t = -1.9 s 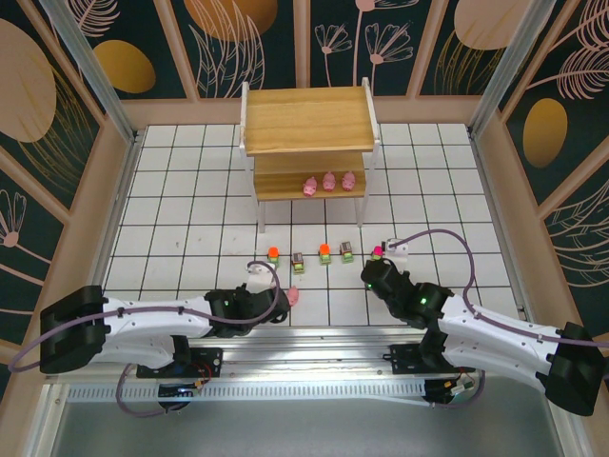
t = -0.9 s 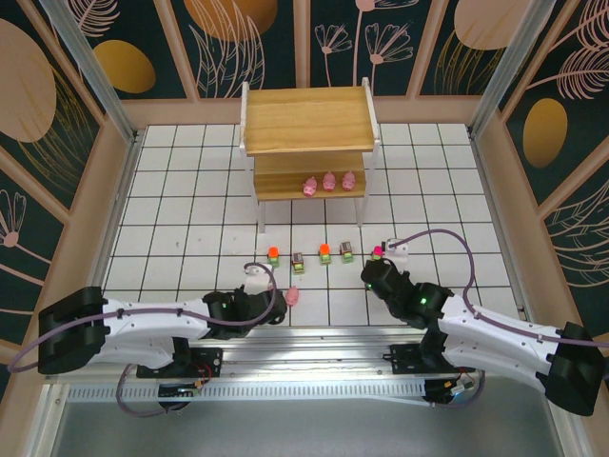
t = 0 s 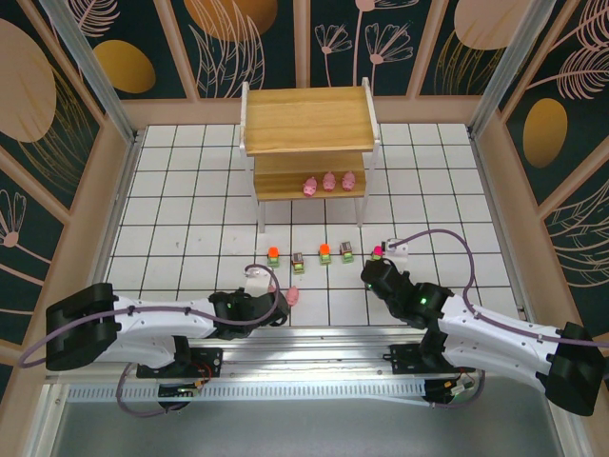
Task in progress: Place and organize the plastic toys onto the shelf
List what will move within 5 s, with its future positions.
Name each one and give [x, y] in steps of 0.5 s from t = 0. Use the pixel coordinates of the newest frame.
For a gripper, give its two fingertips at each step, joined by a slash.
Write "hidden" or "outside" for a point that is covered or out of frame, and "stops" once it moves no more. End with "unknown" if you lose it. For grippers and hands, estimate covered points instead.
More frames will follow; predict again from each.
robot's left gripper: [256, 292]/[275, 296] [256, 296]/[275, 299] [258, 297]/[273, 300] [259, 297]/[271, 300] [264, 293]/[273, 295] [274, 270]/[284, 272] [279, 227]/[289, 228] [283, 192]/[293, 193] [281, 188]/[291, 189] [285, 185]/[295, 185] [286, 186]/[298, 186]

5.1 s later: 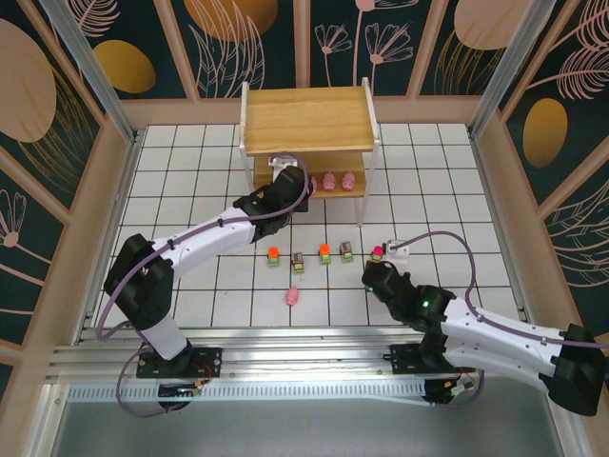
robot's left gripper: [286, 186]/[298, 186] [285, 186]/[299, 186] [284, 184]/[298, 184] [285, 190]/[301, 190] [284, 217]/[300, 218] [278, 256]/[298, 260] [283, 278]/[303, 283] [283, 292]/[304, 297] [281, 297]/[301, 301] [286, 296]/[302, 299] [287, 296]/[301, 299]

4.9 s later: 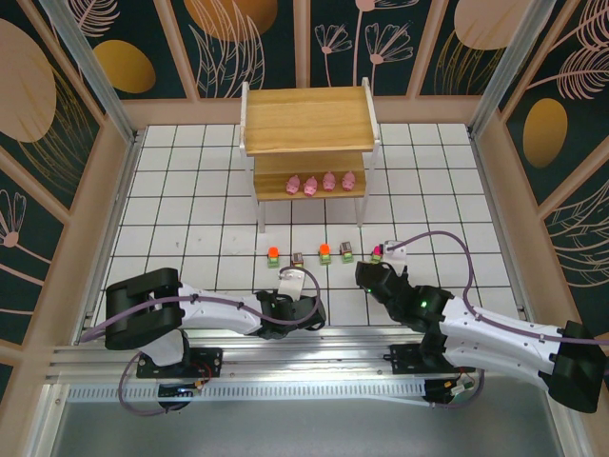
robot's left gripper: [287, 296]/[301, 299] [289, 297]/[300, 299] [291, 296]/[300, 298] [284, 279]/[293, 280] [276, 246]/[286, 246] [264, 204]/[275, 204] [263, 193]/[275, 192] [266, 189]/[278, 188] [265, 188]/[277, 186] [265, 188]/[279, 186] [266, 186]/[282, 184]

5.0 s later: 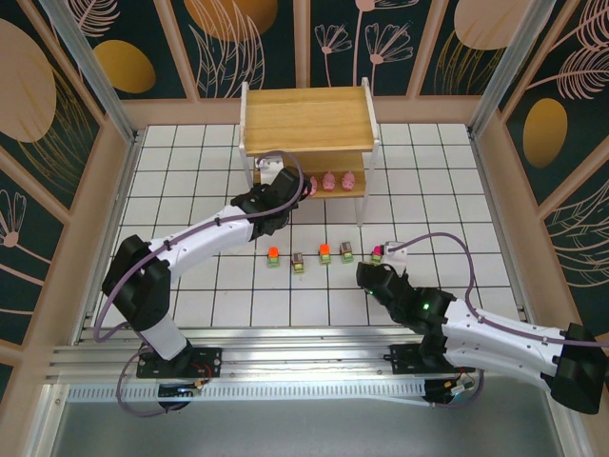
robot's left gripper: [266, 186]/[282, 184] [268, 184]/[285, 182] [274, 183]/[293, 181] [284, 210]/[304, 214] [294, 222]/[314, 229] [292, 230]/[311, 237] [291, 228]/[312, 235] [285, 225]/[306, 231] stops
robot's right gripper: [365, 264]/[385, 265] [365, 264]/[385, 265] [364, 263]/[386, 265] [373, 258]/[396, 263] [373, 253]/[396, 258] [370, 252]/[388, 256] [369, 256]/[388, 259] [369, 255]/[386, 258] [369, 256]/[382, 259] stops

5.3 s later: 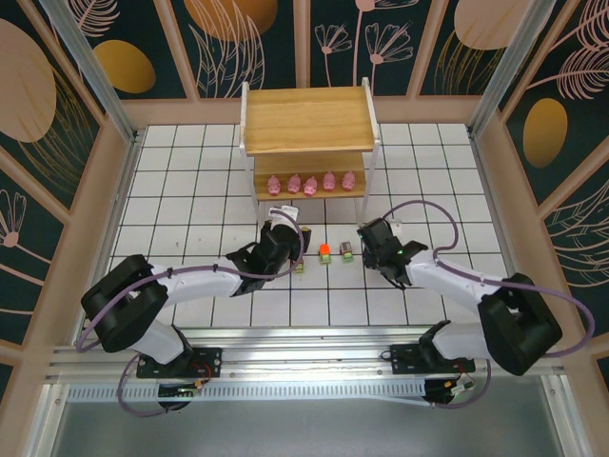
robot's right gripper: [374, 253]/[383, 254] [364, 215]/[373, 216] [353, 165]/[363, 165] [353, 128]/[363, 128] [353, 125]/[363, 124] [353, 125]/[362, 125] [346, 130]/[356, 130] [346, 135]/[356, 134] [343, 132]/[358, 131] [344, 117]/[362, 116] [337, 139]/[355, 137]

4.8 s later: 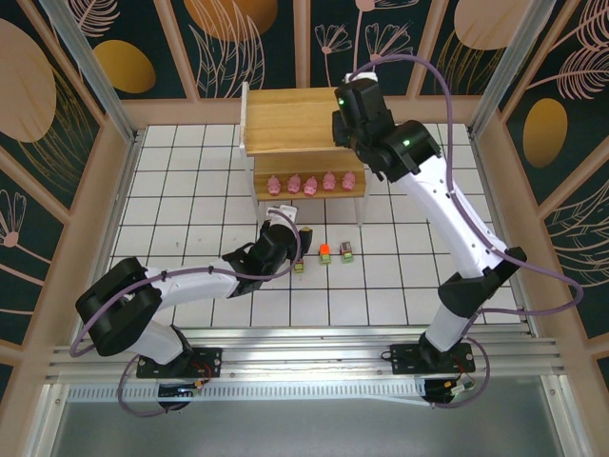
robot's left gripper: [282, 223]/[305, 229] [275, 218]/[299, 223] [263, 229]/[291, 235] [247, 248]/[275, 255] stops
robot's right gripper: [343, 120]/[361, 119] [337, 169]/[356, 167] [340, 217]/[362, 215] [344, 235]/[363, 234] [344, 243]/[362, 243] [342, 246]/[360, 244] [343, 245]/[361, 243] [340, 249]/[357, 247] [341, 249]/[355, 247] [341, 249]/[351, 247] [342, 249]/[350, 247]

